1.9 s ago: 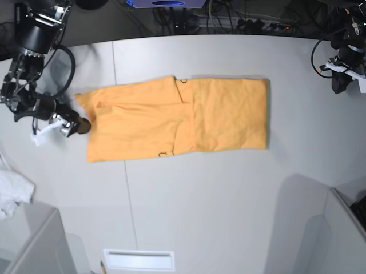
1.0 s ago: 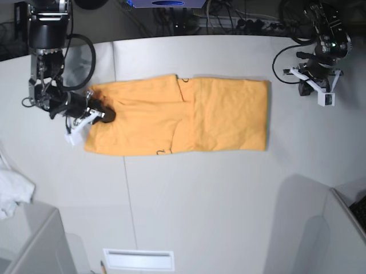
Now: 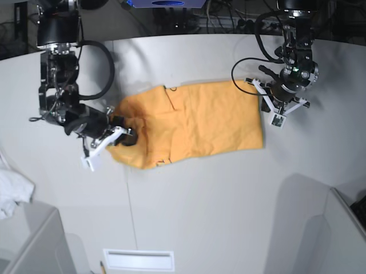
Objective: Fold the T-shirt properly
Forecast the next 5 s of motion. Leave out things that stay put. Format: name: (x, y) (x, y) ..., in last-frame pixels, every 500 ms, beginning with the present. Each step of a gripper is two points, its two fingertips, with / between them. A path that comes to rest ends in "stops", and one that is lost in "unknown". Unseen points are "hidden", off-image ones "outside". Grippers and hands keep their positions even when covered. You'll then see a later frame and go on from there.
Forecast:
orange T-shirt: (191, 121) (205, 121) (218, 121) (224, 121) (223, 119) stops
robot's left gripper: (261, 109)/(261, 109) (266, 103)/(265, 103) (264, 101)/(264, 101) (264, 97)/(264, 97) (261, 97)/(261, 97) (344, 82)/(343, 82) (353, 72)/(353, 72) (352, 72)/(352, 72) (353, 70)/(352, 70) (365, 63)/(365, 63) (364, 63)/(364, 63)
robot's right gripper: (131, 146)/(130, 146) (192, 142)/(191, 141) (229, 141)/(227, 141) (242, 132)/(241, 133) (239, 127)/(238, 127) (250, 118)/(232, 122) (270, 101)/(252, 109) (307, 88)/(292, 105) (238, 122)/(237, 122) (223, 124)/(223, 124) (240, 113)/(239, 113)

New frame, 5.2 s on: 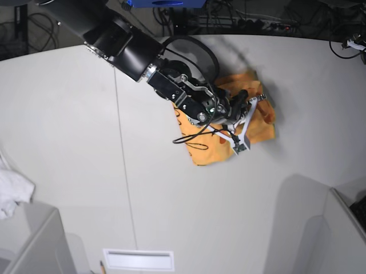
orange T-shirt: (224, 118) (225, 117) (226, 117) (226, 116) (226, 116) (226, 116) (226, 116) (225, 115) (218, 111) (203, 102) (184, 94)
robot's left gripper: (365, 63)/(365, 63) (364, 65)/(364, 65) (365, 68)/(364, 68) (361, 69)/(361, 69) (334, 79)/(334, 79) (326, 93)/(303, 97) (285, 100)/(265, 107) (270, 107)/(253, 114) (250, 106)/(247, 105) (224, 116)/(222, 113) (192, 116)/(192, 113)
robot's right gripper: (245, 122)/(245, 122) (265, 142)/(265, 142) (257, 104)/(257, 104) (262, 82)/(262, 82) (246, 120)/(246, 120) (181, 117)/(181, 117) (165, 120)/(165, 120) (139, 114)/(139, 114) (88, 101)/(88, 101) (66, 75)/(66, 75) (61, 55)/(61, 55)

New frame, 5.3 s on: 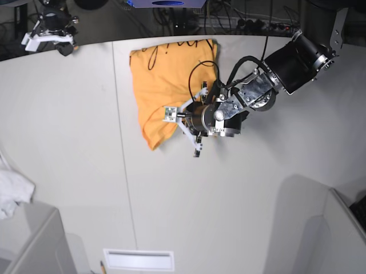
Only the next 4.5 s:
orange T-shirt: (173, 90) (173, 94) (173, 98) (174, 103) stops
robot's left gripper: (184, 120)/(184, 116) (175, 125)/(176, 122) (177, 130)/(178, 127) (169, 162)/(173, 132) (203, 174)/(203, 173) (226, 105)/(225, 105) (231, 24)/(230, 24) outside outside (221, 3)/(221, 3)
robot's right gripper: (61, 56)/(61, 56) (61, 57)/(61, 57) (75, 64)/(75, 64) (76, 65)/(76, 65) (57, 79)/(57, 79) (30, 63)/(30, 63) (111, 5)/(111, 5) outside outside outside

